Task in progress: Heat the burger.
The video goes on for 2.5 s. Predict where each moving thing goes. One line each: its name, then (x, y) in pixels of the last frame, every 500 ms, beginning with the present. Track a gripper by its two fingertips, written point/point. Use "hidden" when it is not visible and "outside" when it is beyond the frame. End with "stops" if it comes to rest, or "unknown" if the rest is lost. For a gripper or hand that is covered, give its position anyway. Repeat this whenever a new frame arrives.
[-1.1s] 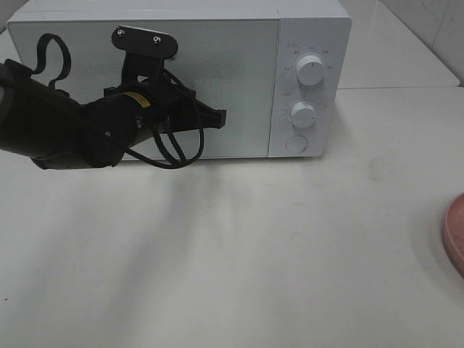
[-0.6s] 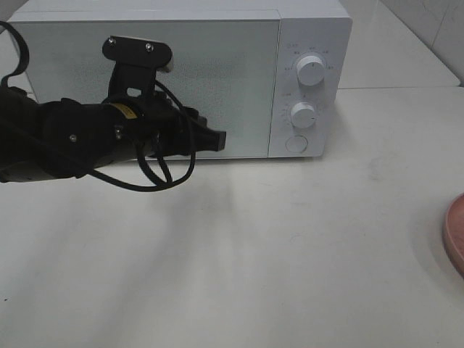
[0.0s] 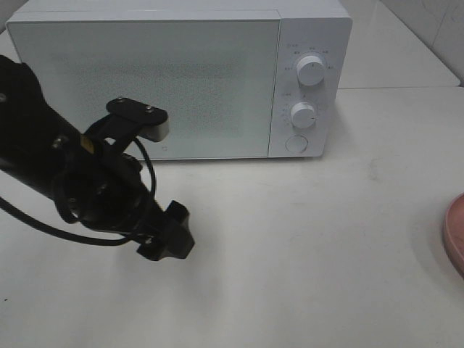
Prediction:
black robot gripper: (189, 250)/(186, 214) (36, 230)/(23, 174) outside outside outside outside

